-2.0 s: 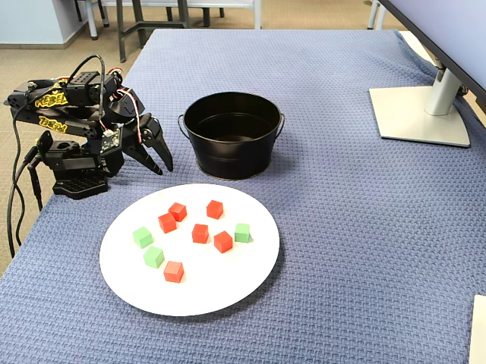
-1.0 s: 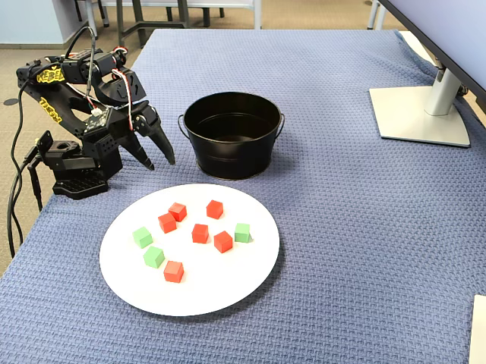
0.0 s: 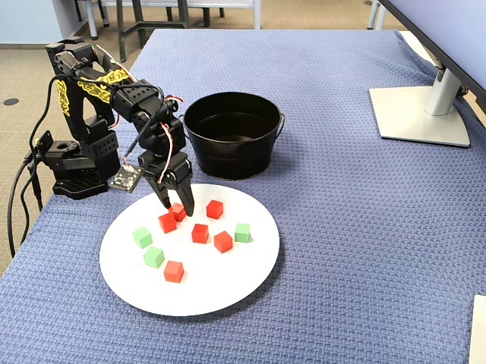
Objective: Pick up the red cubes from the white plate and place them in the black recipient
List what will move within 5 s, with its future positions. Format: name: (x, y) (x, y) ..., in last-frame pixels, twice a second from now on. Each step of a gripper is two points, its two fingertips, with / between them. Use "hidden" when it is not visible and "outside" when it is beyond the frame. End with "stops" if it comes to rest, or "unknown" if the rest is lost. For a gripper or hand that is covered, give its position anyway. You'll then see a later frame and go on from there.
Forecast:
red cube: (178, 212) (181, 201) (200, 156) (229, 118) (242, 130) (247, 135) stops
red cube: (215, 209) (215, 209) (215, 209) (215, 209) (215, 209) (215, 209) (215, 209) (215, 209) (214, 207) (216, 182) (226, 130)
gripper: (173, 212)/(184, 215) (178, 217)/(180, 217) (194, 158)/(196, 158) (232, 109)/(241, 103) (205, 144)/(211, 142) (193, 197)/(196, 197) (198, 215)/(212, 217) (212, 205)/(226, 206) (210, 213)/(216, 214) (210, 185)/(212, 185) (225, 111)/(227, 109)

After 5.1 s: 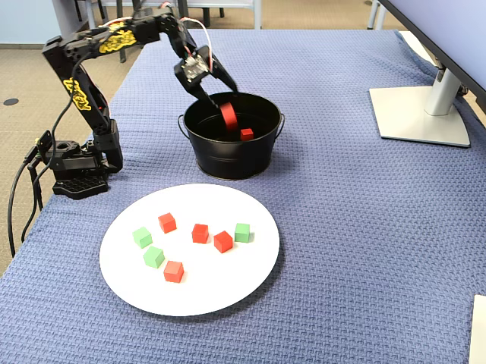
red cube: (229, 116) (231, 135) stops
red cube: (168, 222) (168, 222) (168, 222) (168, 222) (168, 222) (168, 222) (168, 222) (167, 223) (173, 207) (203, 159) (226, 129)
gripper: (224, 109)/(232, 104) (217, 133)/(239, 124) (177, 181)/(200, 174) (173, 211)/(194, 202) (169, 222)/(191, 213) (168, 224)/(189, 215) (165, 231)/(185, 223) (162, 232)/(176, 226) (162, 231)/(164, 230) (204, 163)/(206, 162) (232, 123)/(235, 121)

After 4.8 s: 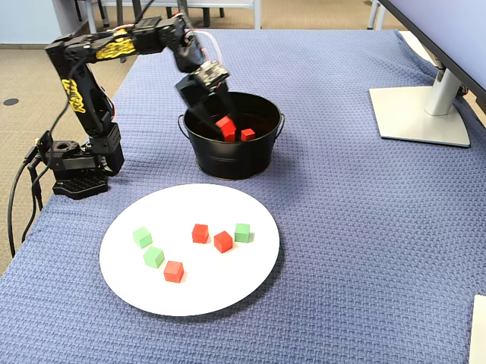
red cube: (226, 127) (227, 133) (228, 139) (229, 143) (229, 143) (229, 143) hidden hidden hidden hidden hidden
gripper: (227, 132)/(229, 131) (231, 129)/(252, 116) (198, 195)/(215, 193) (195, 227)/(212, 228) (194, 233)/(202, 234) (196, 229)/(199, 229) (226, 133)/(229, 132) (229, 86)/(232, 84) (221, 107)/(242, 94) (187, 187)/(207, 185) (173, 244)/(192, 249)

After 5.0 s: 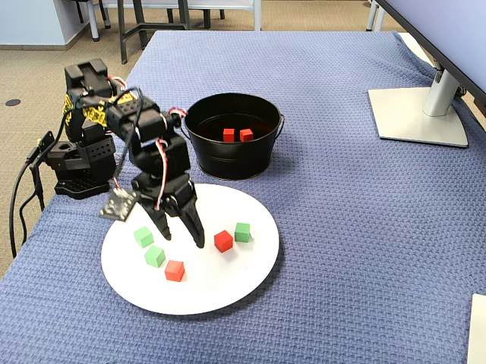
red cube: (174, 271) (174, 271) (174, 271) (174, 271) (173, 272) (178, 244) (217, 121) (235, 110) (240, 131) (242, 140) (242, 140)
gripper: (173, 244)/(192, 249) (169, 269)/(191, 270) (167, 271)/(190, 272) (167, 273)/(185, 274) (168, 278)/(178, 279) (176, 253)/(179, 253) (218, 130)/(221, 129) (228, 96)/(237, 89) (208, 145)/(232, 136) (184, 227)/(209, 227) (187, 241)/(209, 231)

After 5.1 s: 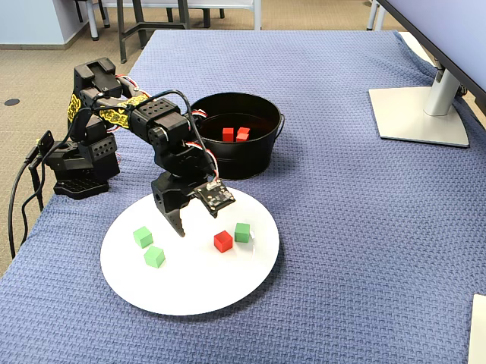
red cube: (223, 242) (223, 242) (223, 242) (223, 243) (218, 246) (211, 202) (222, 113) hidden hidden hidden hidden
gripper: (187, 240)/(208, 229) (192, 245)/(211, 234) (206, 251)/(222, 242) (213, 253)/(226, 246) (218, 257)/(221, 255) (210, 220)/(213, 219) (222, 121)/(225, 120) (231, 99)/(246, 87) (210, 121)/(221, 113) (169, 194)/(169, 194) (170, 191)/(170, 191)

